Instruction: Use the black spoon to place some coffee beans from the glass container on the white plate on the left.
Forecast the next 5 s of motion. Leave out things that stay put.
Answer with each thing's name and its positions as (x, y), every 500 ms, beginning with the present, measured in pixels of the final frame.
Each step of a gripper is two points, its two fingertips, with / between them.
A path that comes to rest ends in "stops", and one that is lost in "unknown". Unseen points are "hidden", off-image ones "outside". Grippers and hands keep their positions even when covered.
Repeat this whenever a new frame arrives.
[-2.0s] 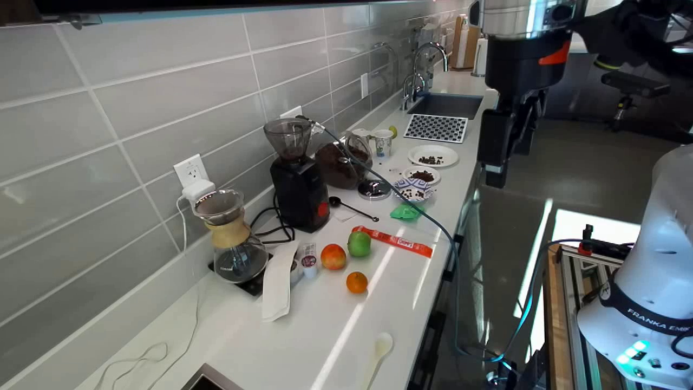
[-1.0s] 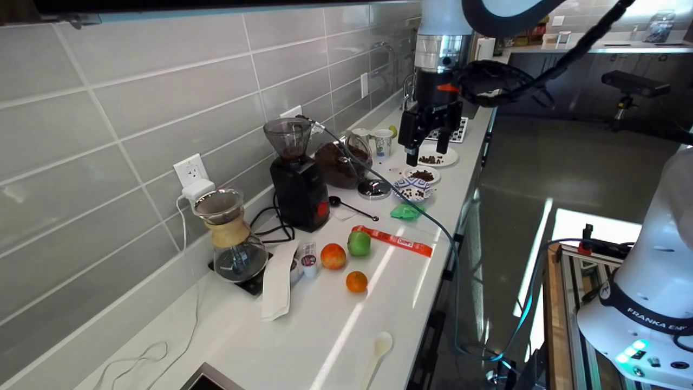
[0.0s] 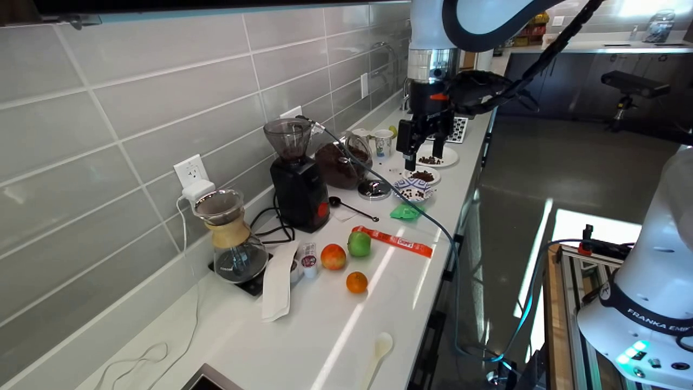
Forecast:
gripper: (436, 157)/(411, 169) (426, 161)/(408, 180) (394, 179)/(378, 199) (389, 188)/(373, 206) (385, 184)/(367, 199) (368, 180)/(347, 190) (366, 192)/(347, 202) (365, 198)/(347, 209) (364, 200)/(347, 212) (360, 201)/(344, 214) (356, 204)/(340, 217)

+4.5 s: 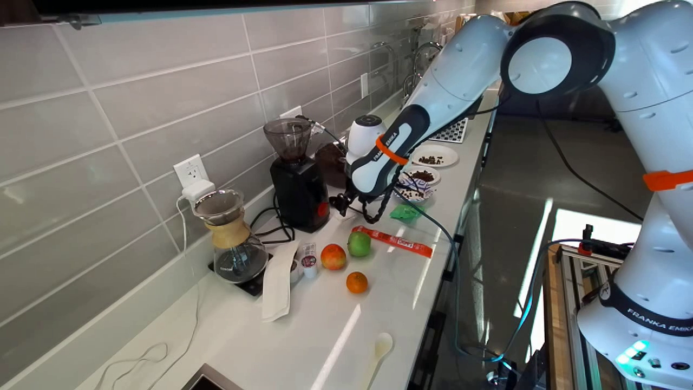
black spoon: (352, 209) (352, 209) (351, 210) (351, 210) (350, 210) (347, 209) (352, 202) (380, 190) (403, 172) (424, 153) (413, 148)
gripper: (360, 202)/(344, 214) (356, 205)/(340, 217) (353, 204)/(338, 215) (348, 209)/(343, 213) (346, 211)/(344, 211) (344, 209)/(343, 209) (347, 203)/(346, 203) (374, 194)/(373, 195) (401, 177)/(400, 178) (420, 158)/(419, 158) (419, 136)/(418, 137)

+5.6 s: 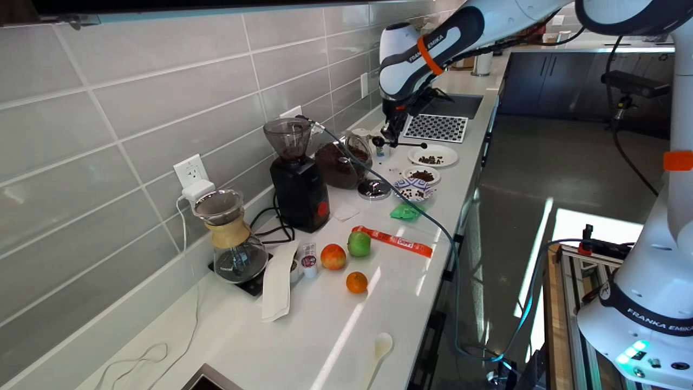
black spoon: (397, 143) (392, 146) (389, 147) (381, 149) (373, 152) (365, 153) (364, 157) (362, 159) (359, 161) (356, 163) (354, 164)
gripper: (395, 145)/(394, 146) (391, 146)/(390, 147) (387, 150)/(386, 151) (379, 151)/(378, 151) (371, 154)/(370, 154) (363, 156)/(362, 157) (363, 157)/(362, 158) (363, 161)/(363, 162) (361, 160)/(360, 160) (359, 163)/(358, 163) (354, 165)/(353, 165)

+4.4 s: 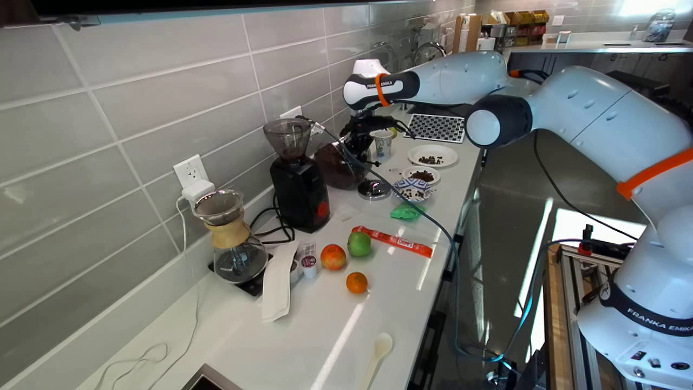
black spoon: (356, 163) (354, 163) (353, 164) (351, 165) (351, 163) (351, 162) (352, 160) (356, 157) (363, 155) (385, 154) (402, 153)
gripper: (359, 162)/(358, 162) (355, 164)/(354, 165) (352, 166)/(351, 166) (349, 163)/(348, 163) (346, 158)/(345, 158) (346, 151)/(345, 151) (351, 154)/(350, 154) (359, 152)/(357, 151) (368, 155)/(366, 154) (384, 159)/(383, 158) (400, 157)/(398, 156)

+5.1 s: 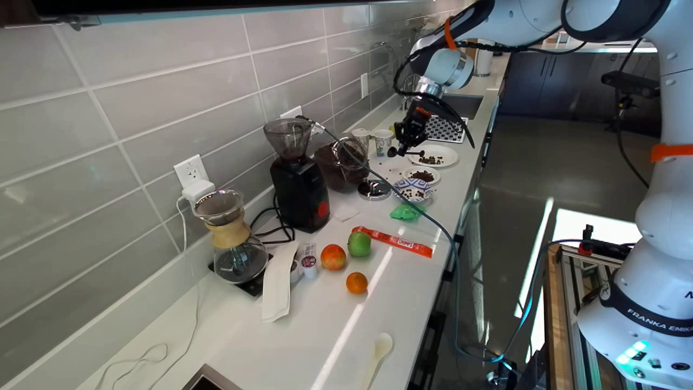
black spoon: (404, 153) (415, 151) (420, 153) (424, 153) (428, 151) (432, 151) (434, 150) (438, 148) stops
gripper: (402, 156)/(401, 156) (413, 154)/(412, 154) (418, 156)/(417, 155) (422, 156)/(420, 156) (427, 154)/(426, 153) (432, 153)/(431, 152) (435, 151)/(433, 151) (438, 148)/(436, 148) stops

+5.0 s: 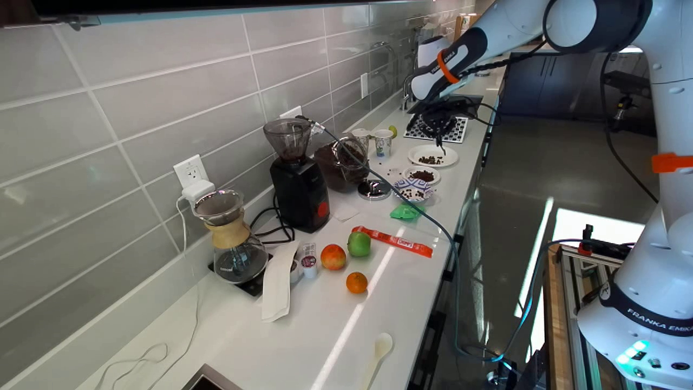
black spoon: (441, 146) (441, 145) (442, 145) (439, 146) (423, 148) (408, 152) (397, 162) (389, 164) (383, 161) (377, 158) (378, 158)
gripper: (441, 144)/(439, 144) (442, 143)/(440, 144) (443, 143)/(441, 143) (442, 144)/(440, 144) (423, 151)/(421, 151) (408, 154)/(407, 154) (396, 165)/(395, 165) (386, 170)/(384, 170) (379, 166)/(378, 166) (376, 160)/(374, 160) (377, 156)/(376, 156)

